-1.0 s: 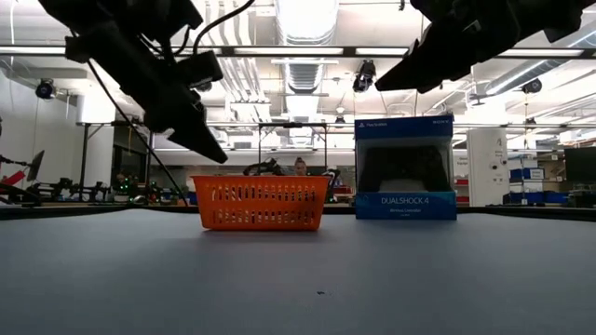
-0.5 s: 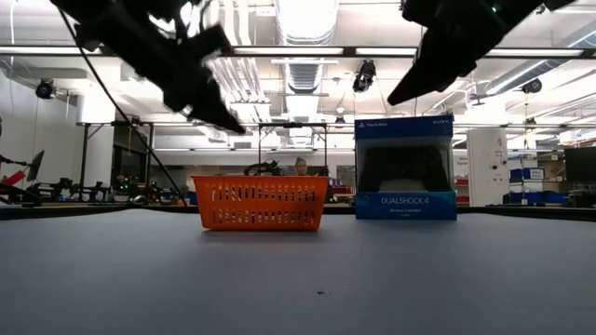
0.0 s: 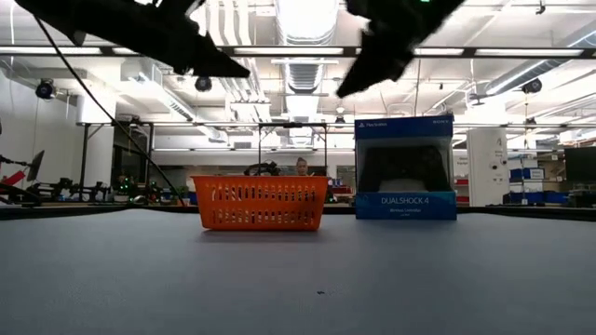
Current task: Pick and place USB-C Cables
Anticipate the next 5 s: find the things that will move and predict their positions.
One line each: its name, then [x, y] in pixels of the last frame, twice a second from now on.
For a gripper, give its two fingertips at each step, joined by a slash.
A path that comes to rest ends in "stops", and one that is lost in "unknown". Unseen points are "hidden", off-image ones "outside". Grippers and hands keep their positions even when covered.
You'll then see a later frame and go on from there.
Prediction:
robot's left gripper: [247, 69]/[247, 69] [231, 47]/[231, 46] [231, 50]/[231, 50] [231, 50]/[232, 50] [231, 50]/[232, 50] [218, 63]/[218, 63] [190, 65]/[190, 64] [164, 65]/[163, 64] [149, 63]/[148, 63] [147, 66]/[146, 65] [148, 70]/[147, 70]
robot's right gripper: [335, 110]/[335, 110] [284, 131]/[284, 131] [247, 152]/[247, 152] [231, 178]/[231, 178] [237, 184]/[237, 184] [283, 122]/[283, 122] [347, 106]/[347, 106] [389, 100]/[389, 100] [420, 93]/[420, 93] [439, 87]/[439, 87] [451, 99]/[451, 99]

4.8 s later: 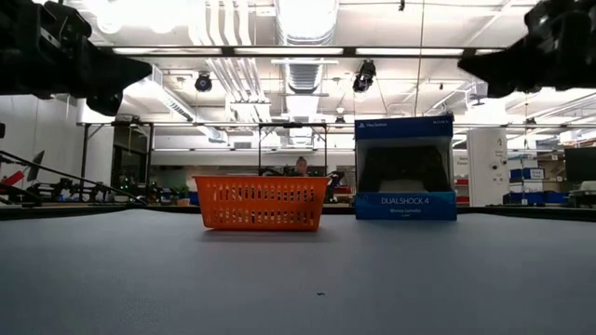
robot's right gripper: [447, 94]/[447, 94] [455, 94]/[455, 94] [453, 102]/[453, 102] stops

